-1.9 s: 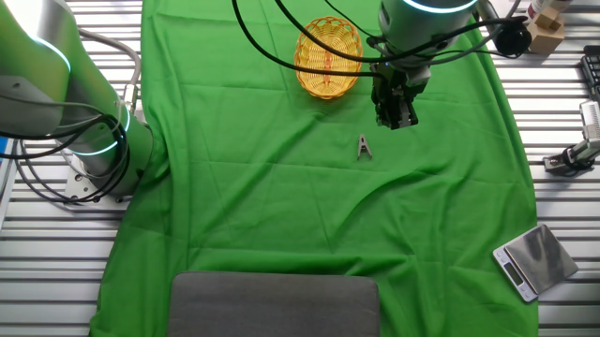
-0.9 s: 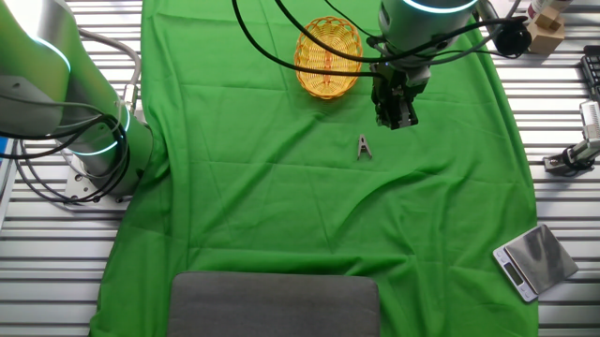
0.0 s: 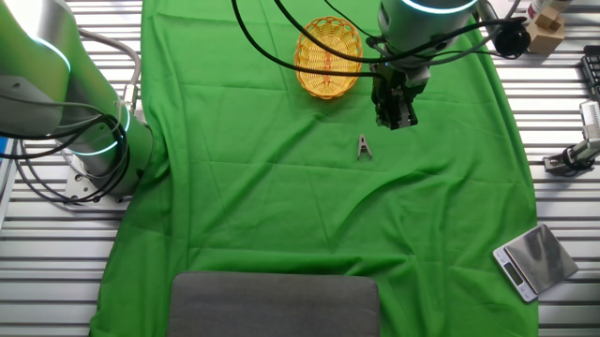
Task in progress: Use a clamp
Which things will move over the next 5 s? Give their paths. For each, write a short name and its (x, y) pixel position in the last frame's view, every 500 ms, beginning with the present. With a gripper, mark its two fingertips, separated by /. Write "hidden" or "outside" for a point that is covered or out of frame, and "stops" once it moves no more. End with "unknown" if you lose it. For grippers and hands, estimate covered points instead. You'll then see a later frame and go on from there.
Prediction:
gripper: (383, 121)/(383, 121) (383, 122)/(383, 122) (382, 125)/(382, 125) (391, 135)/(391, 135) (403, 137)/(403, 137) (407, 140)/(407, 140) (412, 142)/(412, 142) stops

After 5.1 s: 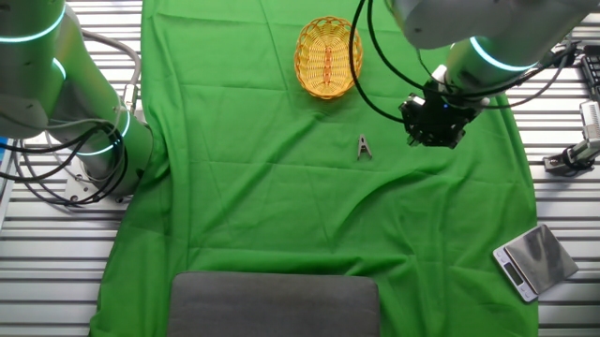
gripper: (413, 143)/(413, 143) (413, 143)/(413, 143) (412, 142)/(412, 142) (412, 142)/(412, 142) (412, 143)/(412, 143) (412, 142)/(412, 142) (412, 142)/(412, 142) (412, 142)/(412, 142) (410, 142)/(410, 142) (385, 134)/(393, 138) (360, 135)/(384, 142)

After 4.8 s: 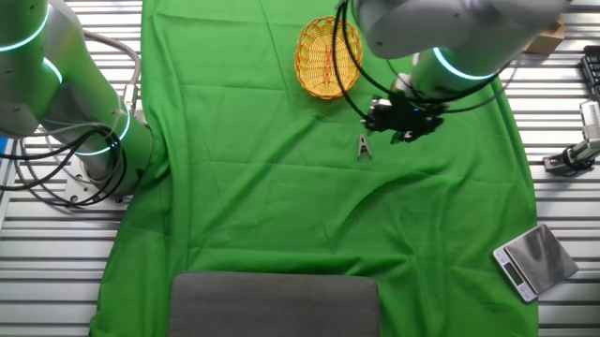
gripper: (369, 135)/(386, 140) (348, 135)/(391, 144) (341, 140)/(386, 147) (344, 146)/(380, 151) (343, 150)/(378, 154) (347, 152)/(374, 155) (347, 152)/(373, 155) (351, 153)/(369, 156) (351, 154)/(369, 156) (358, 154)/(364, 155) (364, 147)/(370, 148)

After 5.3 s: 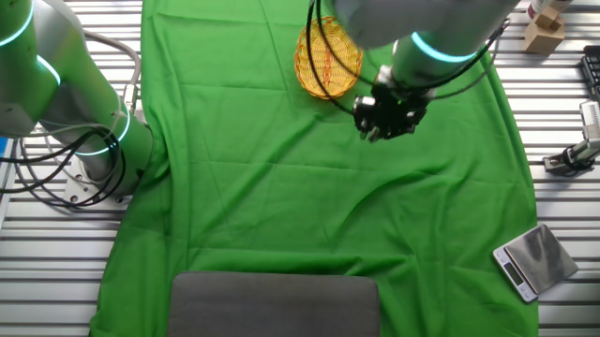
gray spring clamp: (370, 132) (375, 113) (366, 103) (354, 103) (350, 101) (347, 96) stops
gripper: (366, 136)/(371, 138) (366, 117)/(371, 120) (359, 107)/(363, 111) (347, 107)/(351, 111) (340, 104)/(344, 108) stops

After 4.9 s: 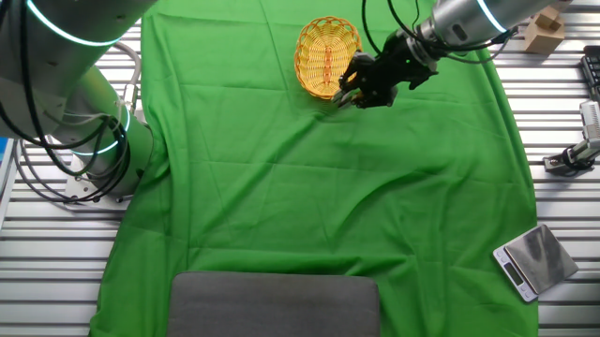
gray spring clamp: (345, 97) (348, 96) (343, 97) (338, 97) (336, 98) (337, 99) (335, 100) (330, 100) (326, 100) stops
gripper: (337, 101)/(341, 105) (338, 101)/(342, 105) (338, 101)/(342, 105) (333, 101)/(337, 105) (328, 101)/(332, 105) (330, 104)/(334, 108) (328, 105)/(332, 109) (322, 106)/(326, 110) (318, 105)/(322, 109) stops

